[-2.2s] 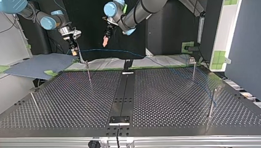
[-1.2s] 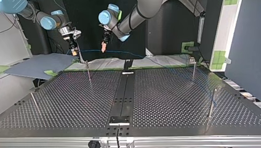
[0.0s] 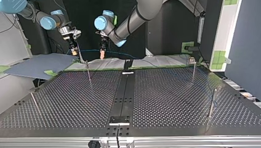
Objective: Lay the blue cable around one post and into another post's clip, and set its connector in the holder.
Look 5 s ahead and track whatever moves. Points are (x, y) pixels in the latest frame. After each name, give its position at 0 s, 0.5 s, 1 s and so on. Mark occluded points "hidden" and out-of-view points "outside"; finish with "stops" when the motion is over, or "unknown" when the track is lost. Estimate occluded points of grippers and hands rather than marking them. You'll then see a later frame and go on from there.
blue cable: (159, 67) (158, 64) (157, 65) (156, 67) (156, 70) (156, 73) (156, 74) (156, 74) (156, 75) (156, 76) (156, 78)
robot's left gripper: (102, 53) (102, 54) (98, 54) (95, 55) (97, 57) (99, 63) (100, 63) (100, 63) (102, 65) (103, 66) (104, 69)
robot's right gripper: (76, 52) (75, 52) (70, 52) (65, 53) (63, 57) (63, 59) (63, 60) (64, 60) (62, 62) (64, 61) (63, 64)

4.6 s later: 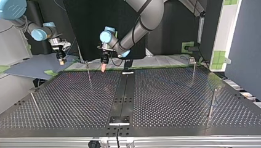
robot's left gripper: (103, 67) (104, 69) (104, 69) (105, 71) (104, 71) (105, 67) (101, 63) (103, 57) (98, 56) stops
robot's right gripper: (64, 62) (62, 65) (60, 68) (59, 71) (58, 73) (61, 70) (65, 68) stops

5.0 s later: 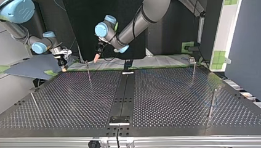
robot's left gripper: (98, 56) (98, 56) (101, 57) (106, 59) (112, 57) (117, 53) (123, 49) (134, 48) (144, 54) (158, 62) (175, 68)

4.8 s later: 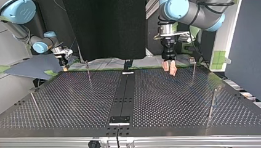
robot's left gripper: (168, 66) (187, 71) (208, 74) (219, 77) (208, 83) (208, 84) stops
robot's right gripper: (67, 68) (67, 68) (67, 68) (67, 68) (67, 68) (67, 68) (67, 68) (67, 68) (67, 66) (65, 71) (57, 74)

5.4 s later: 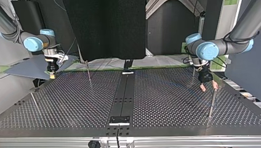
blue cable: (153, 79) (151, 82) (148, 84) stops
robot's right gripper: (54, 75) (48, 77) (33, 78) (32, 79) (33, 82) (32, 84) (33, 84) (31, 84) (31, 85) (34, 86) (35, 86)

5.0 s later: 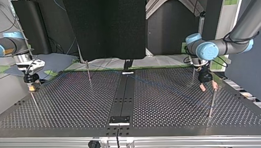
robot's left gripper: (207, 86) (207, 86) (207, 86) (207, 86) (207, 86) (207, 86) (207, 86) (207, 86) (204, 88) (203, 87) (204, 81)

